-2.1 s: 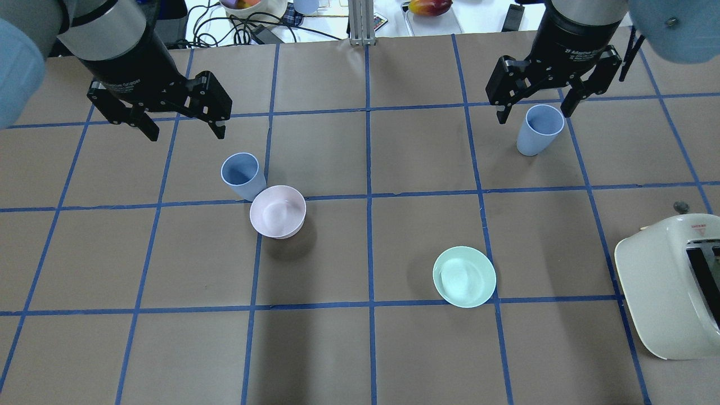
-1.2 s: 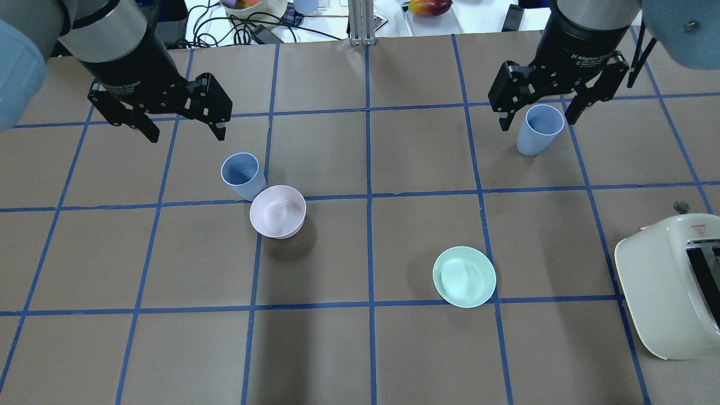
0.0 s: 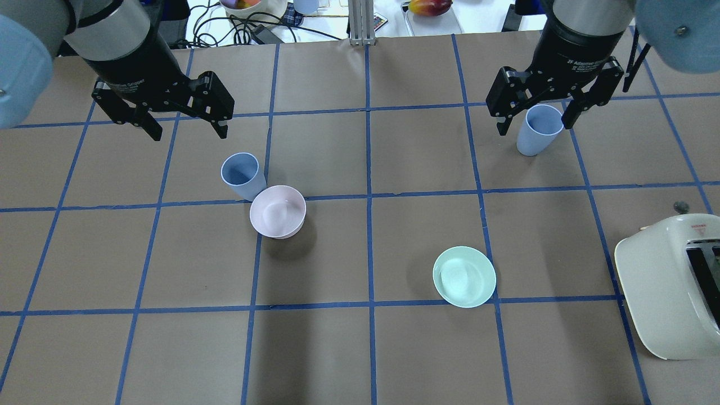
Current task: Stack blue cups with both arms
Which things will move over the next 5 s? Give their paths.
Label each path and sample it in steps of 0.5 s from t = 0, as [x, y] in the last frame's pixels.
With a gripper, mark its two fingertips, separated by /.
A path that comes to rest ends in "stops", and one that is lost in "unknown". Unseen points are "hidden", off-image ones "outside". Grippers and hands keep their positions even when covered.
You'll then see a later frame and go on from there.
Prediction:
blue cup: [243, 177] [243, 177] [243, 177] [244, 177] [244, 177] [254, 173] [296, 161] [324, 183] [362, 261] [374, 287] [374, 288]
blue cup: [540, 129] [540, 129] [540, 129] [540, 129] [540, 129] [540, 129] [540, 129] [541, 129] [545, 129] [553, 122] [562, 111]
robot's left gripper: [162, 136]/[222, 133] [188, 134]/[241, 132] [224, 148]/[268, 146] [243, 162]/[282, 162] [259, 170]/[265, 170] [254, 158]/[256, 158] [308, 142]/[310, 142] [378, 211]/[380, 211] [389, 269]/[391, 268] [386, 277]/[398, 274] [361, 250]/[407, 239]
robot's right gripper: [503, 131]/[563, 125] [501, 132]/[561, 126] [502, 131]/[560, 125] [534, 86]/[583, 77] [548, 85]/[589, 74] [551, 103]/[590, 93] [547, 121]/[584, 113] [552, 131]/[569, 127] [561, 132]/[563, 131] [572, 116]/[575, 116] [575, 109]/[578, 109]

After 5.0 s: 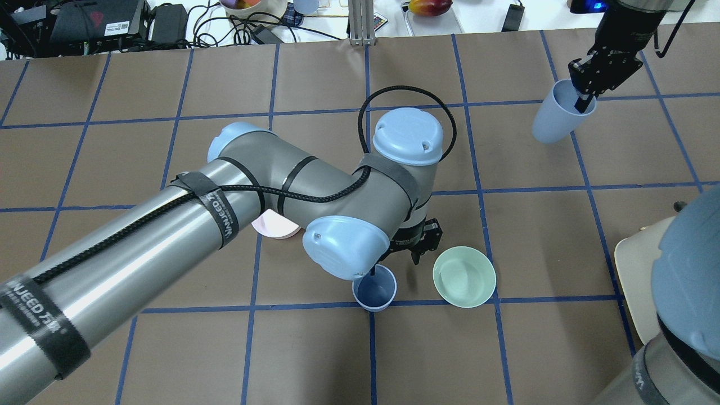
blue cup: [562, 111] [522, 119] [497, 141] [451, 187] [405, 232] [383, 251] [380, 252] [378, 265] [375, 270] [375, 277] [374, 283]
robot's left gripper: [363, 251]/[408, 240] [273, 175]/[323, 166] [188, 129]/[242, 124] [168, 119]/[227, 116] [161, 127]/[222, 124] stops
robot's right gripper: [576, 109]/[578, 109] [542, 117]/[544, 117] [501, 171]/[504, 171] [447, 217]/[450, 217] [412, 247]/[415, 247] [404, 253]/[406, 253] [400, 251]/[403, 251] [398, 266]/[401, 266] [397, 272]/[399, 272] [396, 272]/[401, 271] [382, 257]/[424, 255]

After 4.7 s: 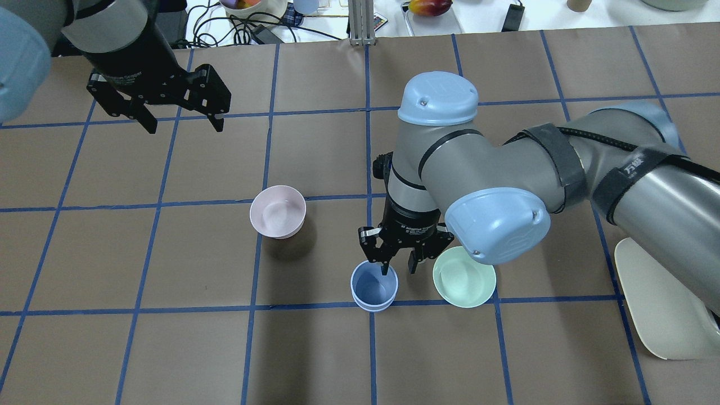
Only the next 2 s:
robot's right gripper: [390, 270]/[406, 269] [392, 232]/[445, 228] [454, 163]/[509, 158] [514, 124]/[575, 123] [518, 120]/[581, 119]

